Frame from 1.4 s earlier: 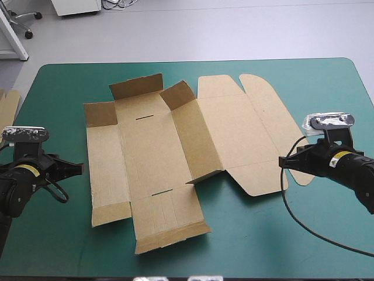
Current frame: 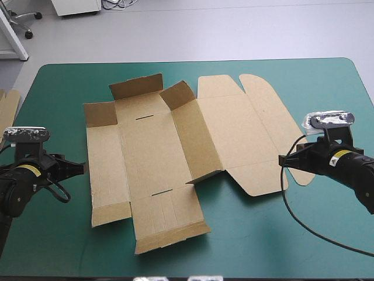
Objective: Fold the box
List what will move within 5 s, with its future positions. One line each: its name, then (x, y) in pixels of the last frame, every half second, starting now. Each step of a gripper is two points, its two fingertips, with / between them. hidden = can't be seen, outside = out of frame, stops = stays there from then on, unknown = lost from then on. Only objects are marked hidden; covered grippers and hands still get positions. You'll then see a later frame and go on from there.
left gripper: (87, 167)/(84, 170) (85, 162)/(80, 166) (84, 156)/(77, 162) (84, 154)/(76, 161) (91, 160)/(81, 170) (96, 166)/(87, 177) (101, 165)/(92, 177) (106, 160)/(98, 172) (116, 163)/(108, 173) (119, 163)/(113, 171) (118, 162)/(115, 166)
right gripper: (280, 160)/(283, 163) (280, 161)/(284, 163) (280, 162)/(284, 164) (280, 163)/(284, 165) (281, 164)/(285, 166) (284, 166)/(287, 168) (287, 168)/(290, 170) stops

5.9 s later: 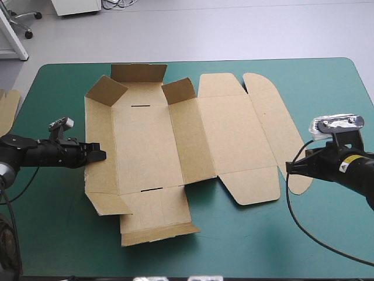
brown cardboard box: (187, 147) (197, 141) (170, 171) (198, 185) (193, 186) (193, 188) (195, 189) stops
left gripper: (106, 155)/(105, 158) (111, 142)/(109, 144) (100, 120)/(98, 118) (150, 110)/(149, 107) (149, 115)/(148, 112) (156, 121)/(155, 118) (165, 125)/(164, 123) (168, 127)/(167, 125) stops
right gripper: (288, 167)/(291, 169) (282, 165)/(285, 167) (280, 164)/(283, 166) (280, 164)/(284, 166) (278, 162)/(281, 163) (276, 159)/(279, 160) (274, 156)/(278, 157) (271, 147)/(275, 149) (265, 120)/(269, 123) (253, 94)/(260, 99) (246, 86)/(255, 91)

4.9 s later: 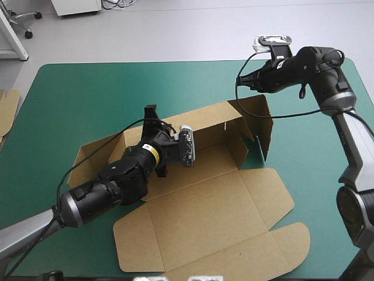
right gripper: (245, 84)/(254, 90) (248, 90)/(258, 95) (252, 96)/(262, 101) (253, 98)/(264, 103) (253, 97)/(264, 101) (253, 106)/(263, 110) (252, 121)/(260, 125) (251, 135)/(258, 139) (248, 145)/(255, 149) (245, 146)/(255, 153) (240, 149)/(252, 156)

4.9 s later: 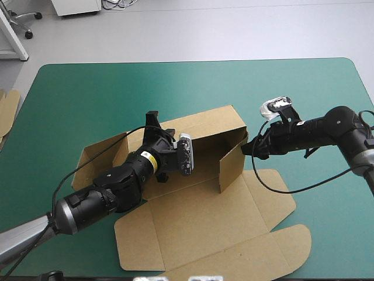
left gripper: (170, 132)/(170, 129) (170, 133)/(170, 130) (170, 134)/(170, 131) (170, 133)/(170, 130) (169, 131)/(169, 128) (167, 128)/(167, 125) (167, 126)/(167, 123) (166, 125)/(166, 122) (165, 125)/(165, 122) (166, 131)/(166, 122) (168, 138)/(169, 123)
right gripper: (241, 149)/(253, 155) (237, 151)/(250, 158) (233, 153)/(247, 160) (230, 153)/(244, 161) (227, 147)/(241, 154) (225, 141)/(238, 148) (222, 137)/(235, 144) (219, 135)/(232, 140) (220, 134)/(231, 137) (222, 133)/(230, 135) (222, 132)/(228, 133)

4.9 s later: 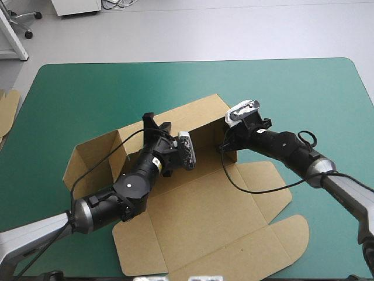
brown cardboard box: (189, 188) (188, 190) (188, 190) (189, 189) (191, 188) (206, 186) (203, 180) (205, 185) (207, 190) stops
left gripper: (167, 136)/(167, 122) (174, 147)/(177, 129) (165, 145)/(167, 126) (126, 127)/(121, 123) (95, 114)/(88, 119) (92, 114)/(88, 116) stops
right gripper: (223, 132)/(228, 133) (221, 132)/(227, 133) (222, 132)/(227, 133) (224, 132)/(230, 133) (227, 132)/(232, 133) (244, 135)/(249, 136) (251, 120)/(257, 121) (245, 127)/(253, 128) (238, 135)/(248, 135) (238, 139)/(248, 142) (240, 143)/(250, 149)

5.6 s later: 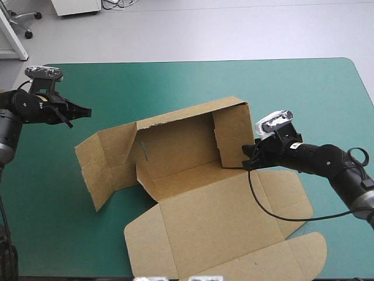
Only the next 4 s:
brown cardboard box: (207, 191) (205, 189) (197, 184) (191, 186) (191, 185) (191, 185) (191, 185) (191, 185) (200, 185)
right gripper: (242, 148)/(252, 158) (237, 146)/(245, 156) (231, 137)/(240, 147) (230, 124)/(238, 135) (231, 122)/(244, 130) (226, 123)/(240, 126) (221, 137)/(237, 134) (226, 141)/(241, 138) (235, 139)/(241, 137)

